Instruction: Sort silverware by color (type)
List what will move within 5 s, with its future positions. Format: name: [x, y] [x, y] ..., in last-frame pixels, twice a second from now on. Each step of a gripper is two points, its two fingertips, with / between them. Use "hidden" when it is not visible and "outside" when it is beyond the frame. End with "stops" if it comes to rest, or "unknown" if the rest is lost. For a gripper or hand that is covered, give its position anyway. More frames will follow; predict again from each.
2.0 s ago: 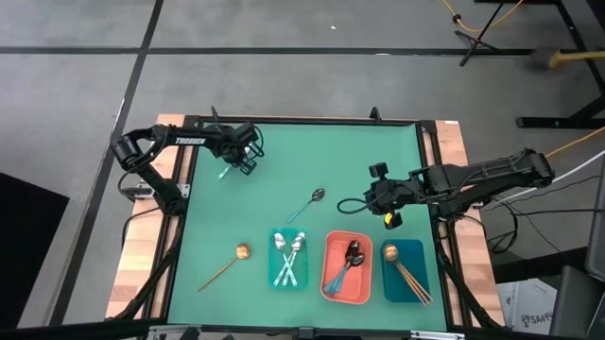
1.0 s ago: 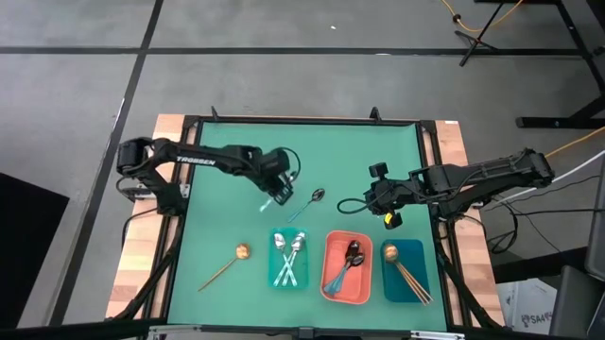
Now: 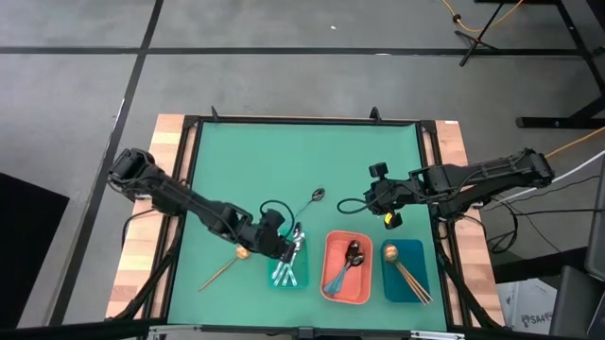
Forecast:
robot's left gripper: [291, 248]/[291, 248] [292, 253]/[293, 254] [291, 258]/[291, 259] [291, 258]/[291, 259] [291, 256]/[293, 258] [291, 255]/[293, 257] [292, 254]/[294, 255] [280, 245]/[281, 247] [245, 243]/[247, 245] [230, 257]/[232, 260] [230, 264]/[231, 266]

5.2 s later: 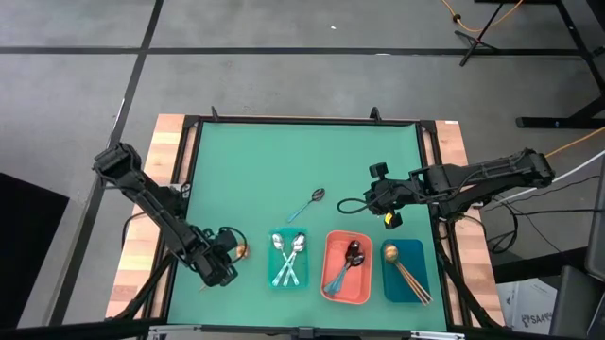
gold spoon: [226, 265] [226, 265] [226, 265] [226, 265] [226, 265] [233, 258] [251, 232] [273, 202] [290, 190] [295, 187] [295, 187]
robot's left gripper: [229, 261]/[230, 263] [234, 259]/[235, 261] [233, 260]/[234, 262] [234, 261]/[235, 263] [234, 262]/[235, 262] [241, 257]/[241, 257] [254, 236]/[254, 236] [274, 190]/[275, 190] [293, 182]/[294, 182] stops
robot's right gripper: [367, 200]/[365, 195] [367, 200]/[365, 195] [367, 200]/[365, 195] [367, 200]/[365, 195] [367, 205]/[365, 200] [367, 206]/[365, 201] [365, 206]/[363, 201] [337, 203]/[337, 196] [314, 198]/[315, 191] [301, 190]/[303, 184] [298, 193]/[301, 188]

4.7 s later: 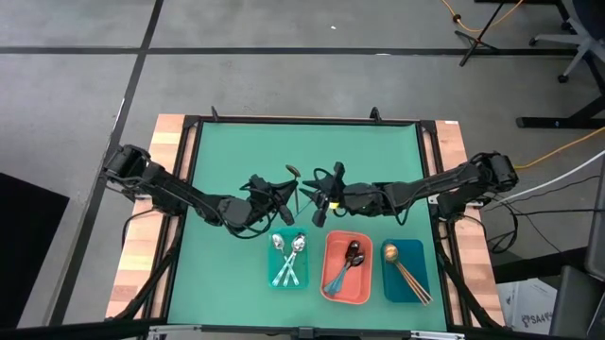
gold spoon: [295, 187] [296, 187] [297, 189] [299, 188] [299, 189] [311, 185] [341, 206] [375, 234] [409, 262] [414, 268] [412, 269]
robot's left gripper: [297, 181]/[297, 182] [297, 181]/[297, 182] [299, 183]/[300, 184] [300, 184]/[300, 184] [300, 184]/[301, 186] [302, 188]/[304, 191] stops
robot's right gripper: [301, 188]/[303, 183] [296, 193]/[299, 188] [295, 190]/[298, 185] [296, 189]/[296, 188] [296, 189]/[296, 189] [306, 187]/[306, 187] [346, 195]/[346, 195] [381, 234]/[381, 234] [411, 262]/[411, 262] [418, 272]/[418, 272] [410, 269]/[410, 269]

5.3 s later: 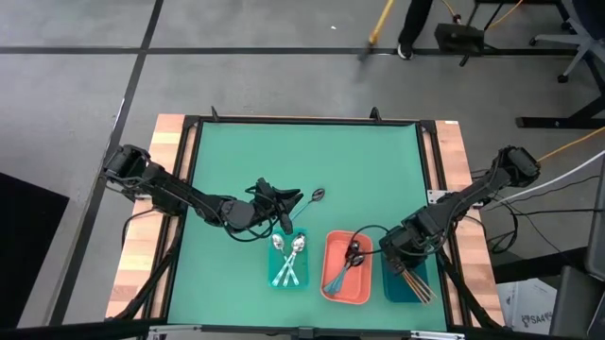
robot's left gripper: [301, 191]/[303, 194] [301, 191]/[303, 194] [301, 191]/[303, 194] [301, 191]/[303, 194] [301, 191]/[303, 194] [301, 191]/[303, 194] [301, 191]/[303, 194] [301, 189]/[304, 193] [323, 178]/[326, 182] [331, 187]/[333, 191] [313, 193]/[315, 197]
robot's right gripper: [410, 270]/[410, 270] [407, 269]/[408, 269] [407, 269]/[408, 269] [407, 269]/[408, 269] [407, 269]/[408, 269] [407, 269]/[408, 268] [405, 270]/[410, 266] [400, 271]/[407, 266] [400, 254]/[406, 248] [398, 239]/[403, 230] [396, 236]/[401, 228]

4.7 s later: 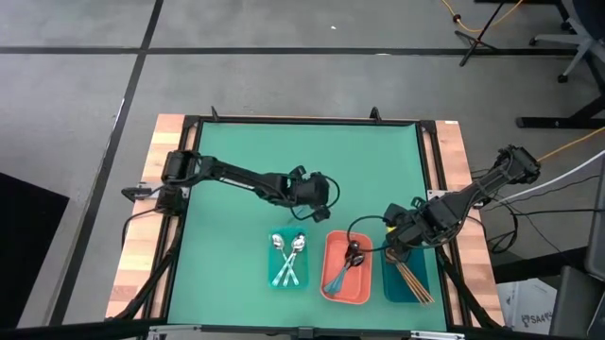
dark spoon with blue handle: [306, 205] [306, 205] [306, 205] [306, 205] [306, 205] [321, 222] [336, 239] [346, 256] [346, 267] stops
robot's left gripper: [322, 189]/[324, 193] [312, 198]/[313, 202] [308, 201]/[309, 203] [309, 202]/[309, 202] [314, 200]/[314, 200] [330, 198]/[331, 198] [344, 231]/[344, 231] [353, 255]/[353, 255] [354, 268]/[354, 268] [352, 264]/[353, 264] [352, 263]/[353, 263]
robot's right gripper: [397, 237]/[402, 229] [396, 236]/[401, 228] [395, 234]/[399, 226] [395, 234]/[399, 226] [394, 233]/[398, 224] [396, 233]/[399, 223] [395, 227]/[399, 218] [391, 219]/[394, 209] stops

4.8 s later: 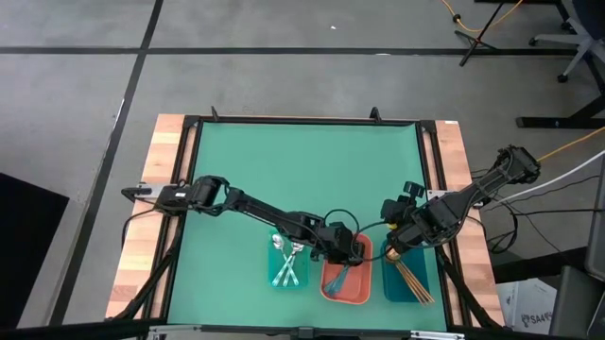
robot's left gripper: [352, 264]/[352, 264] [351, 263]/[354, 263] [352, 262]/[354, 262] [354, 267]/[356, 268] [351, 253]/[352, 254] [335, 216]/[336, 219] [288, 178]/[289, 179] [247, 172]/[247, 172] [239, 184]/[239, 184] [231, 185]/[231, 185] [230, 181]/[230, 181]

